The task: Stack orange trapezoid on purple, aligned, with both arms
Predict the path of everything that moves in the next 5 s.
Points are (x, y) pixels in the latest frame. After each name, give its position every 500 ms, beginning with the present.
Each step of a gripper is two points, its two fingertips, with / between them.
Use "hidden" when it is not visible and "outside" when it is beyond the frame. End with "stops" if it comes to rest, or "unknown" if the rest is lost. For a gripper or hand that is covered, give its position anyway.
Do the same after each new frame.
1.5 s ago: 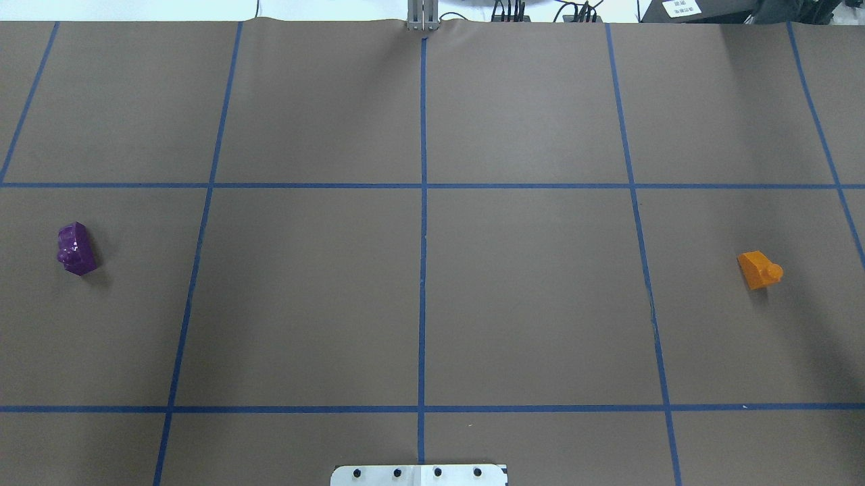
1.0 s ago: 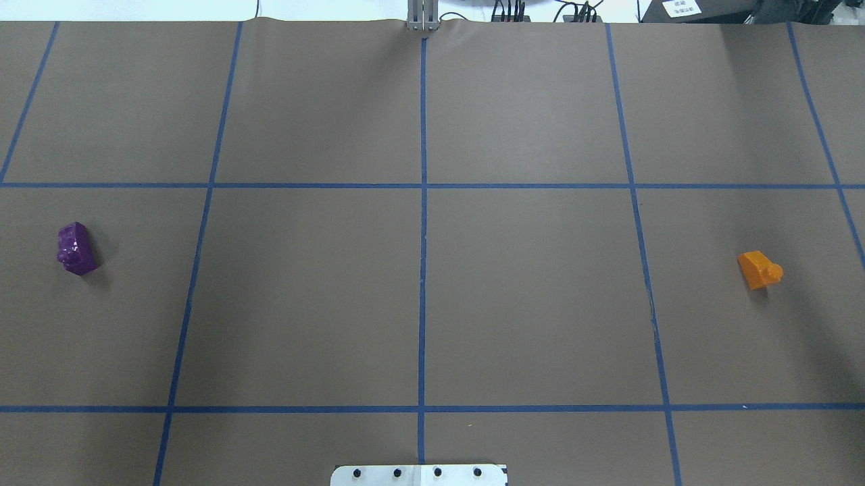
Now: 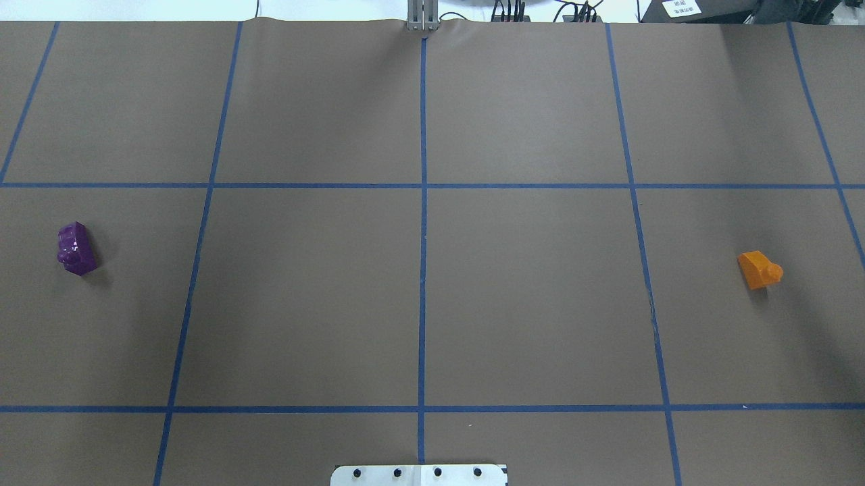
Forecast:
purple trapezoid block: (77, 250) (77, 250) (77, 250) (77, 250) (76, 249) (76, 248) (102, 231) (191, 216) (298, 225) (368, 244) hidden
robot's left gripper: outside outside/(34, 182) (19, 242)/(76, 233) (37, 256)/(88, 248) (46, 259)/(91, 252) (66, 255)/(85, 252) (82, 245)/(101, 242) (178, 215)/(196, 214) (297, 231)/(315, 232) (368, 249)/(387, 251) (401, 266)/(420, 268)

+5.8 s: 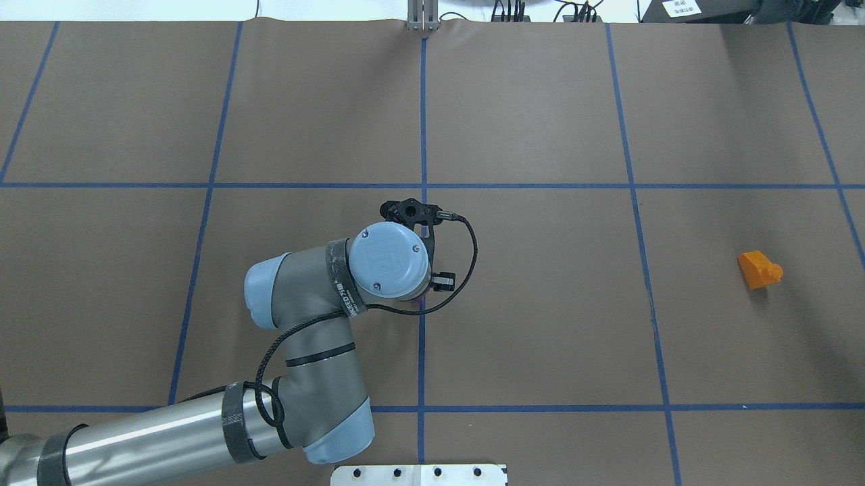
robot's left gripper: (408, 279)/(427, 281) (420, 278)/(439, 279) (421, 280)/(439, 281) (420, 277)/(438, 279) (419, 278)/(438, 279) (418, 278)/(440, 280) (404, 272)/(447, 275) (307, 250)/(362, 263) (101, 179)/(155, 207) outside outside
robot's right gripper: outside outside outside outside outside outside outside outside outside (795, 213)/(846, 208) (767, 236)/(816, 228)

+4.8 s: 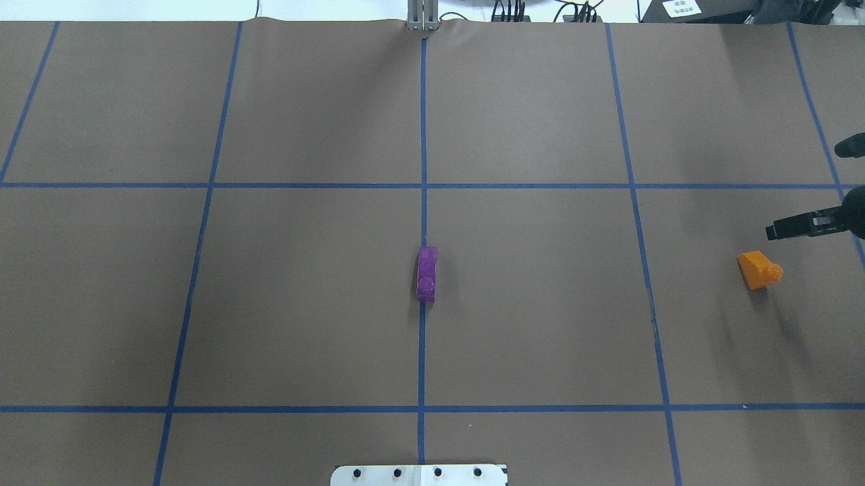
orange trapezoid block: (760, 270) (760, 270) (760, 270) (760, 270) (760, 270) (758, 269) (722, 242) (685, 216) (621, 213) (535, 230) (449, 248)
robot's right gripper: (773, 227)/(823, 220) (762, 248)/(810, 241) (756, 258)/(800, 251) (746, 263)/(785, 256) (749, 266)/(781, 260) (753, 267)/(779, 263) (748, 261)/(765, 258) (694, 223)/(712, 220) (591, 201)/(611, 200) (459, 222)/(479, 224) (421, 244)/(441, 246)

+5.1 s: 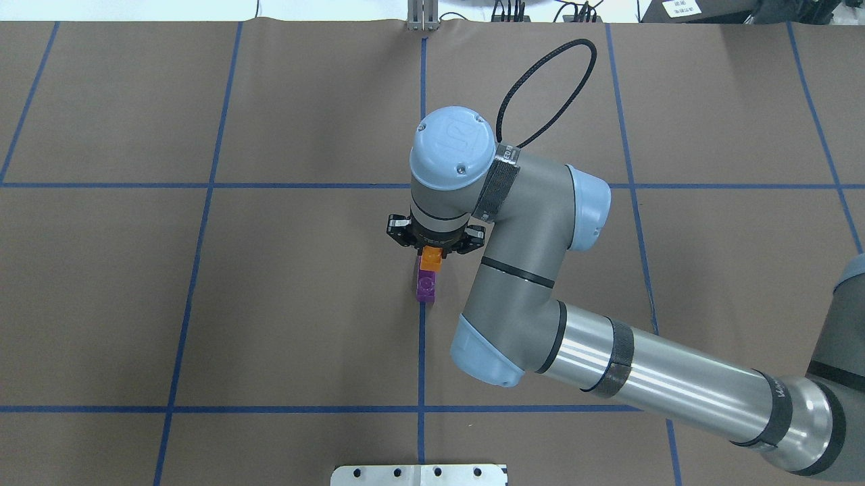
orange trapezoid block: (431, 251) (430, 260) (429, 269) (429, 275) stops
robot's right gripper: (421, 249)/(441, 251) (417, 271)/(437, 273) (419, 271)/(439, 272) (419, 273)/(439, 274) (421, 274)/(441, 274) (418, 283)/(437, 282) (419, 278)/(438, 278) (403, 278)/(453, 276) stops

